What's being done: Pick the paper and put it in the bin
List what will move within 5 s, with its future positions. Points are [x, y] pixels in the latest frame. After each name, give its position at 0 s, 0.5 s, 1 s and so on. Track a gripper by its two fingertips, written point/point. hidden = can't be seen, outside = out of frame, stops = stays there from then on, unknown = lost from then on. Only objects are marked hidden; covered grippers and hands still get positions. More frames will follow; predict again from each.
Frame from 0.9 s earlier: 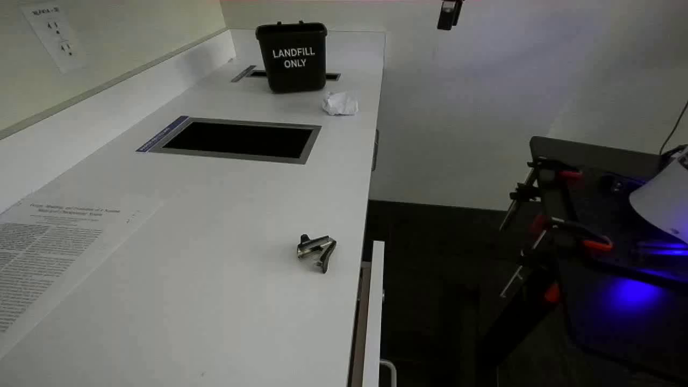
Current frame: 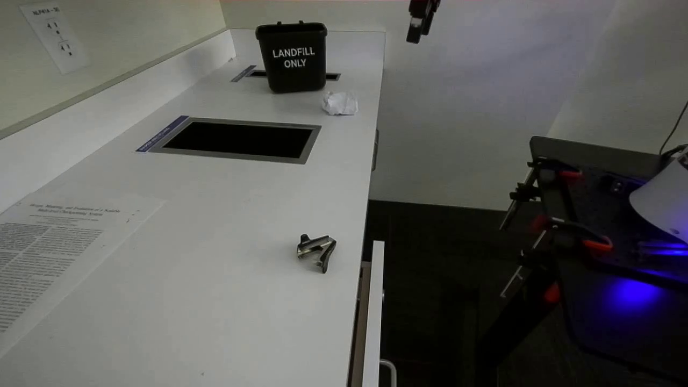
crumpled white paper: [340, 103] [340, 103] [340, 103] [340, 103] [340, 103] [342, 100] [341, 90] [326, 32] hidden hidden [301, 2]
gripper: [419, 35]/[411, 43] [377, 54]/[364, 66] [370, 59]/[357, 72] [359, 74]/[345, 88] [352, 95]/[340, 108] [344, 103]/[340, 108] [338, 97]/[336, 98] [322, 32]/[321, 33] outside outside [293, 4]/[291, 5]

